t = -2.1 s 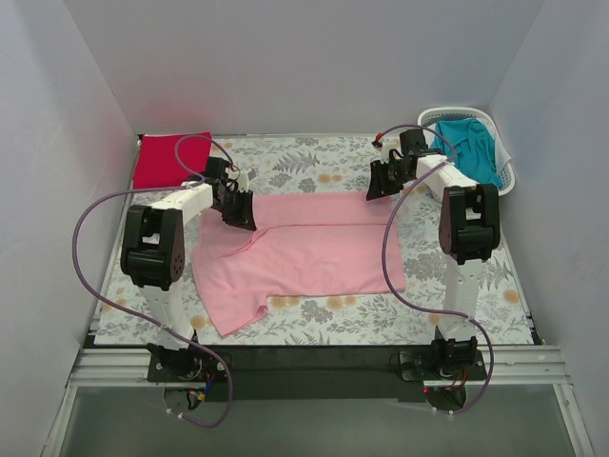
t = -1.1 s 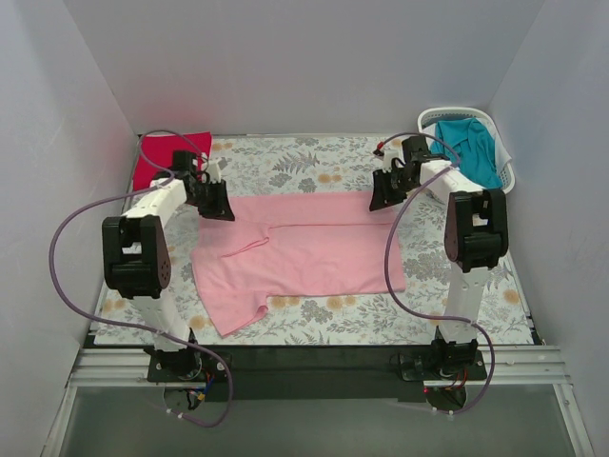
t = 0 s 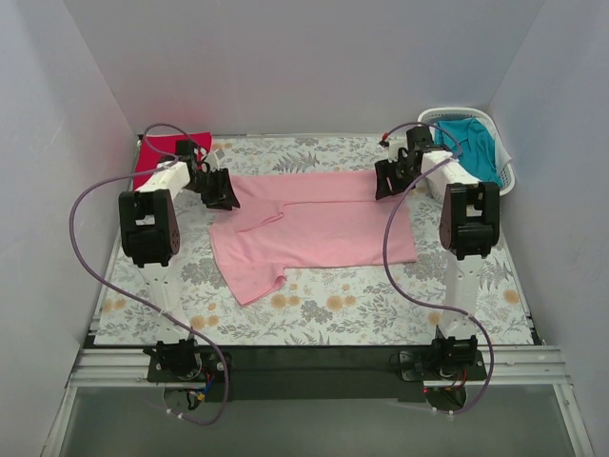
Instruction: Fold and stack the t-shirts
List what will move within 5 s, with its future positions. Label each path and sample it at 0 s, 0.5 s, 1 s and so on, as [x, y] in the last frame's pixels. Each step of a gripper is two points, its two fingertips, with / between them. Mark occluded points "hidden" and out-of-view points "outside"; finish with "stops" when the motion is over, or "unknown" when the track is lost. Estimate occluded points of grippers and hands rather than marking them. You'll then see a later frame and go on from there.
robot's left gripper: [232, 208]/[240, 206] [224, 213]/[233, 214] [227, 237]/[235, 237] [222, 244]/[231, 246] [233, 262]/[238, 269] [230, 274]/[235, 284] [233, 284]/[234, 286] [224, 292]/[225, 293] [225, 249]/[226, 251] [227, 226]/[228, 227] [224, 222]/[225, 223]
robot's right gripper: [377, 197]/[392, 193] [399, 228]/[408, 215] [412, 260]/[416, 250] [411, 266]/[413, 260] [413, 262]/[413, 262] [413, 262]/[413, 262] [413, 262]/[413, 262] [416, 256]/[416, 256] [414, 235]/[414, 235] [409, 216]/[409, 216] [406, 210]/[406, 210]

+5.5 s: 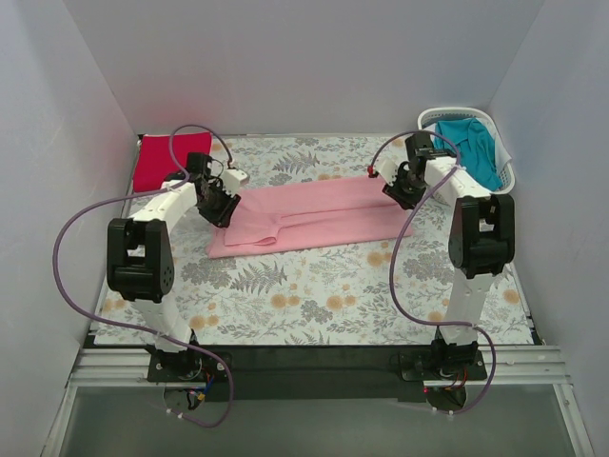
pink t-shirt: [309, 216] [309, 216] [309, 222] [313, 236] stops
robot's left gripper: [221, 220]/[228, 225] [210, 232]/[220, 235] [216, 255]/[220, 256] [213, 274]/[218, 275] [219, 252]/[230, 253] [227, 264]/[236, 262] [221, 267]/[233, 264] [222, 271]/[233, 268] [231, 273]/[234, 272] [234, 246]/[235, 246] [237, 235]/[239, 234]
robot's right gripper: [404, 209]/[407, 202] [402, 217]/[406, 212] [401, 234]/[405, 229] [408, 254]/[413, 250] [332, 229]/[337, 224] [281, 268]/[288, 263] [274, 270]/[284, 267] [271, 270]/[280, 267] [273, 265]/[276, 264] [275, 247]/[275, 247] [276, 241]/[279, 241]

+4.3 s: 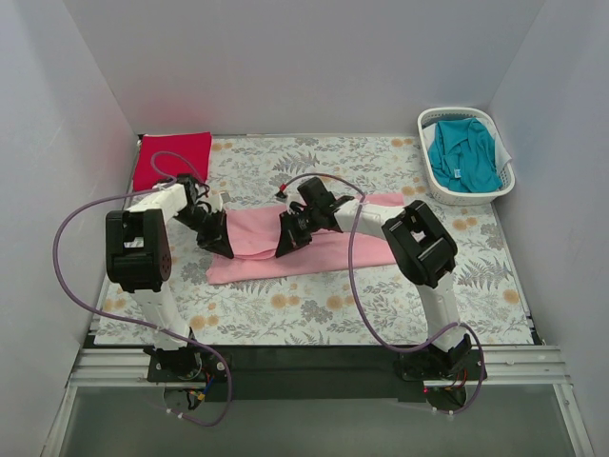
robot's left gripper: [233, 257]/[234, 256] [237, 235]/[238, 234] [230, 229]/[238, 224] [231, 244]/[246, 232] [242, 239]/[255, 222] [243, 215]/[255, 200] [285, 232]/[288, 229] [284, 241]/[288, 238] [270, 205]/[274, 204] [252, 206]/[253, 206] [245, 224]/[246, 224]
robot's right gripper: [276, 255]/[276, 255] [277, 240]/[277, 240] [281, 237]/[288, 237] [342, 214]/[344, 214] [377, 248]/[377, 248] [382, 248]/[382, 248] [387, 240]/[387, 240] [392, 228]/[392, 228] [382, 266]/[382, 266] [381, 212]/[381, 212] [375, 246]/[375, 246]

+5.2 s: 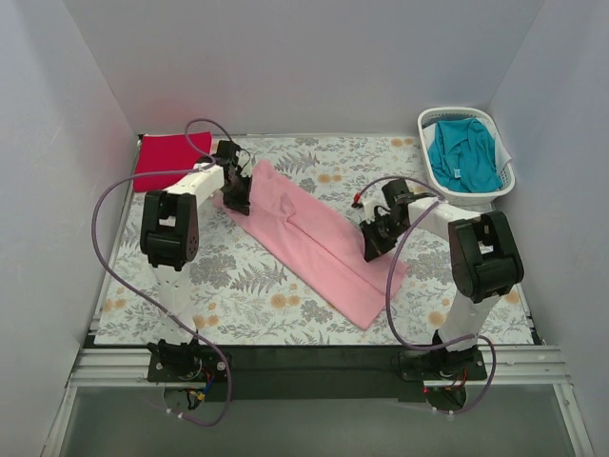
pink t-shirt: [313, 242] [277, 243] [276, 242] [284, 232] [298, 221] [304, 218] stops
robot's left gripper: [248, 214]/[249, 214] [274, 184]/[276, 184] [260, 210]/[261, 210] [251, 237]/[253, 237] [257, 219]/[258, 219] [252, 210]/[266, 214] [245, 198]/[263, 220] [262, 264]/[264, 288] [262, 268]/[264, 290] [263, 275]/[264, 293] [265, 288]/[264, 303]
robot's right gripper: [365, 260]/[365, 260] [325, 257]/[325, 257] [316, 200]/[316, 200] [306, 215]/[306, 215] [326, 194]/[327, 193] [328, 188]/[338, 180] [352, 229]/[361, 199] [341, 294]/[337, 275] [337, 304]/[334, 293] [333, 299]/[331, 294] [331, 294]/[331, 294]

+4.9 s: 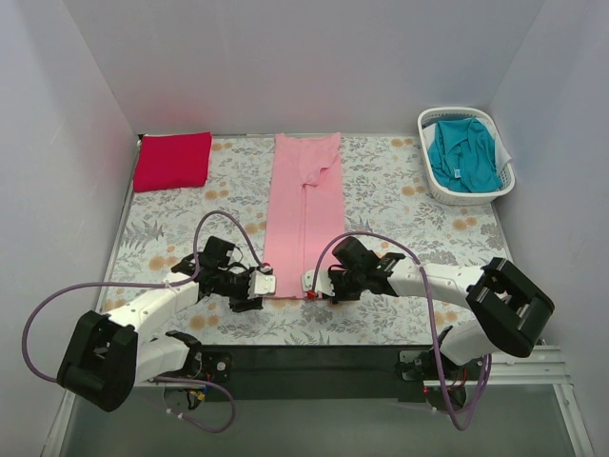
pink t-shirt: [304, 218] [304, 218] [305, 220] [308, 226] [309, 214] [309, 205] [309, 200] [309, 199] [309, 199] [310, 199] [310, 214]
robot's left gripper: [265, 292]/[264, 307] [269, 289]/[268, 303] [272, 297]/[271, 299] [267, 300]/[267, 302] [271, 253]/[272, 255] [276, 217]/[276, 219] [275, 200]/[276, 202] [264, 186]/[270, 200] [262, 223]/[270, 238] [272, 231]/[280, 241] [268, 263]/[274, 274]
robot's right gripper: [333, 295]/[333, 295] [335, 296]/[335, 296] [335, 298]/[335, 298] [338, 305]/[338, 305] [339, 265]/[339, 265] [336, 220]/[336, 220] [332, 201]/[332, 201] [336, 197]/[337, 179] [335, 227]/[336, 222] [329, 241]/[331, 239] [339, 273]/[341, 270]

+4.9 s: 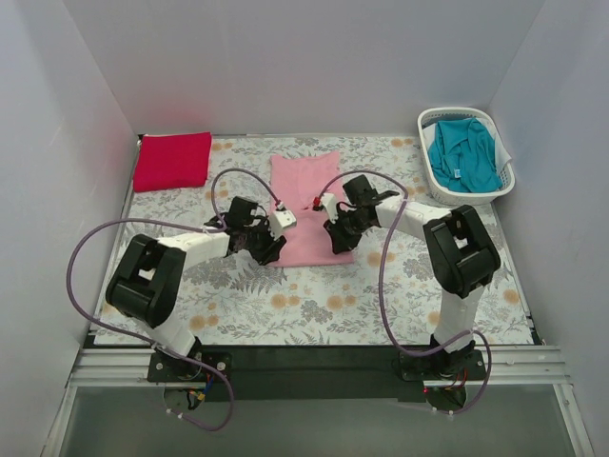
pink t-shirt: [309, 210] [312, 226] [313, 229] [313, 229] [312, 231] [310, 245] [308, 253] [306, 253] [304, 286] [304, 303] [304, 303]
robot's left gripper: [273, 248]/[278, 258] [266, 265]/[272, 281] [270, 278]/[272, 295] [273, 279]/[274, 293] [273, 285]/[273, 287] [273, 286]/[273, 288] [276, 248]/[276, 249] [270, 238]/[271, 239] [266, 284]/[267, 287] [290, 274]/[291, 286] [306, 289]/[305, 303]
robot's right gripper: [334, 252]/[334, 251] [348, 272]/[350, 265] [355, 287]/[356, 281] [348, 291]/[348, 285] [348, 286]/[348, 286] [350, 291]/[350, 291] [343, 257]/[343, 257] [338, 244]/[338, 244] [337, 292]/[337, 287] [317, 265]/[318, 263] [311, 273]/[312, 272]

